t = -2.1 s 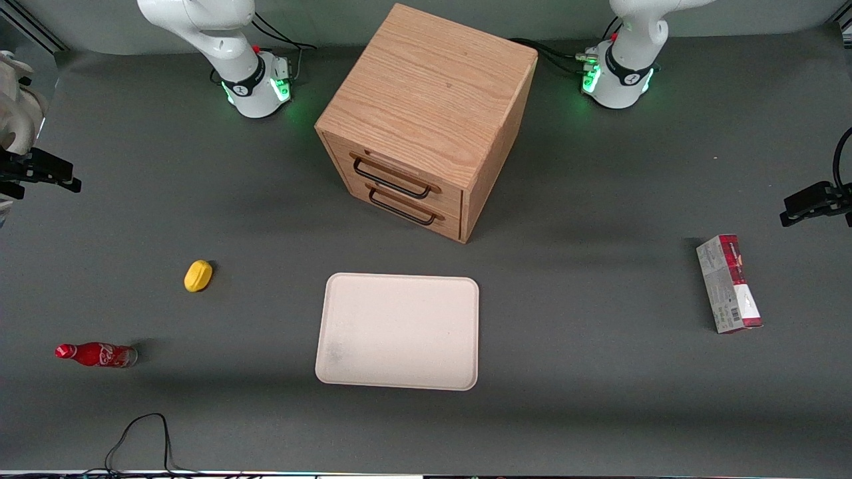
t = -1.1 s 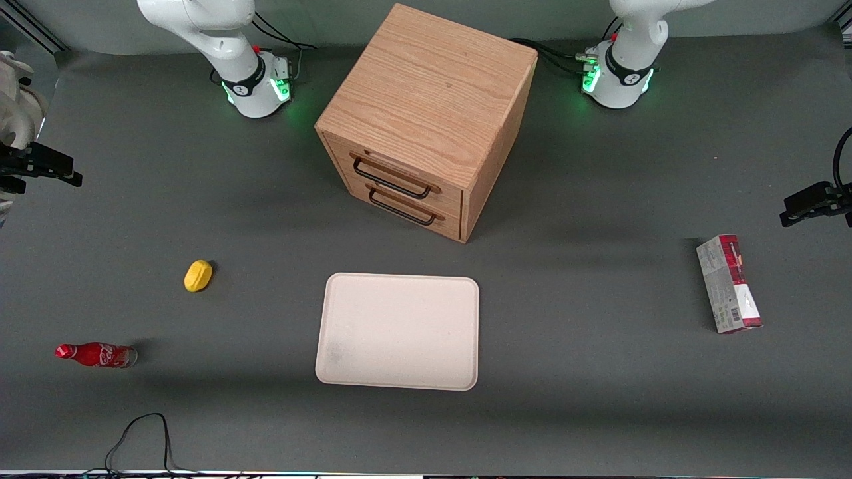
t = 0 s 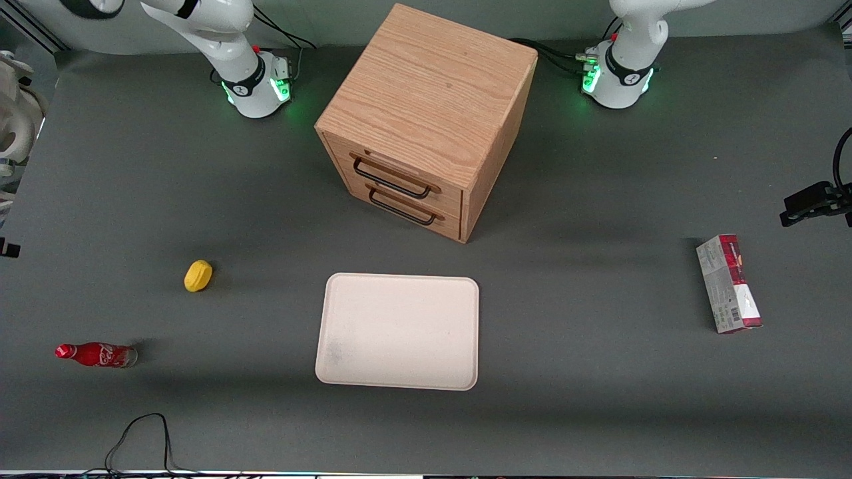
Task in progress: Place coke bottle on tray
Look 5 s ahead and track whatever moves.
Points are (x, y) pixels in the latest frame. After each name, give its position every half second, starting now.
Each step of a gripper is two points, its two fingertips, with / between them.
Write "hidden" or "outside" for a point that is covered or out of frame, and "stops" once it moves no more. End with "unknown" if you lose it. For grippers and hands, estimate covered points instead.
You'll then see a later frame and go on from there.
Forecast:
red coke bottle: (101, 354) (101, 354) (101, 354) (101, 354) (101, 354) (101, 354) (101, 354) (101, 354) (101, 354) (87, 332) (72, 292)
gripper: outside/(18, 253) outside/(25, 277) (32, 330)/(74, 329) (38, 343)/(80, 342) (47, 344)/(86, 344) (51, 348)/(89, 347) (53, 353)/(90, 352) (64, 356)/(88, 355) (70, 356)/(83, 355) (64, 341)/(78, 341) (16, 297)/(31, 297)

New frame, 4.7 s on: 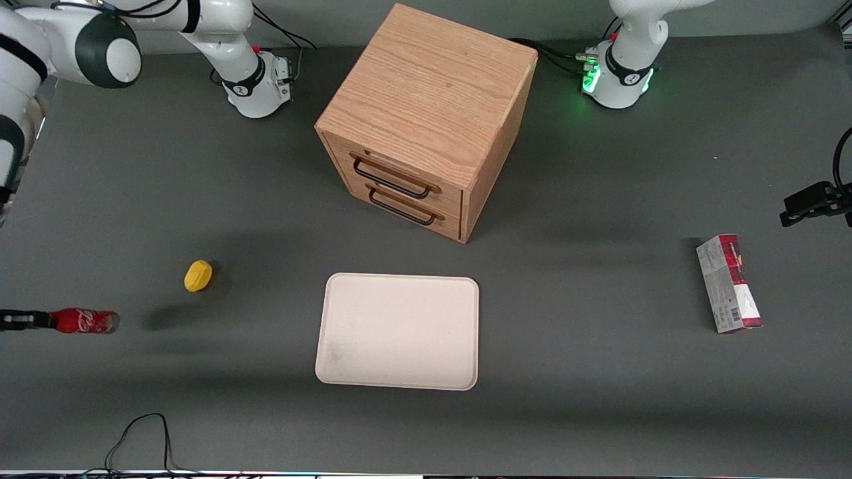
red coke bottle: (80, 321) (65, 266) (68, 232) (111, 237) (191, 274) (264, 312) (307, 336) (321, 346) stops
gripper: (43, 325)/(57, 324) (5, 266)/(22, 266) (16, 211)/(32, 212) (70, 231)/(86, 232) (154, 267)/(168, 272) (244, 313)/(257, 319) (289, 333)/(301, 339) (304, 341)/(316, 347) (308, 345)/(319, 351) (296, 341)/(326, 357) (289, 335)/(325, 354)

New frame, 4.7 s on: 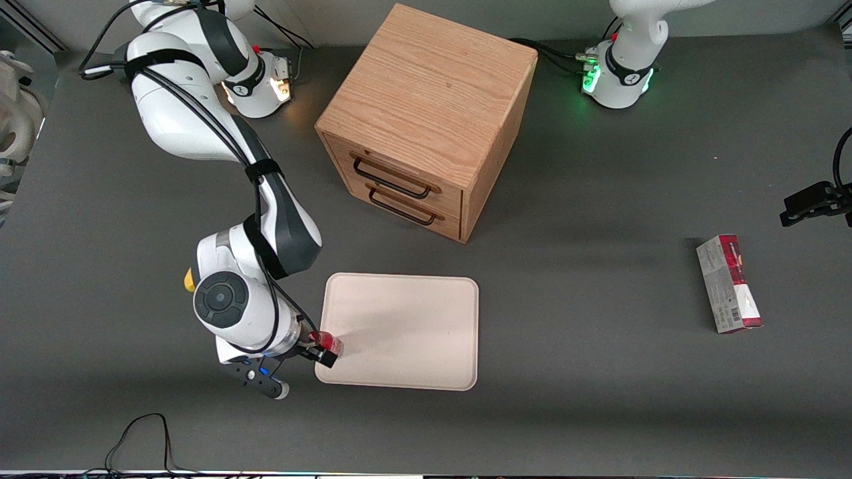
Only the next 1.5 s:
gripper: (293, 340)/(328, 359) (282, 328)/(318, 348) (208, 296)/(250, 310) (140, 238)/(185, 243)

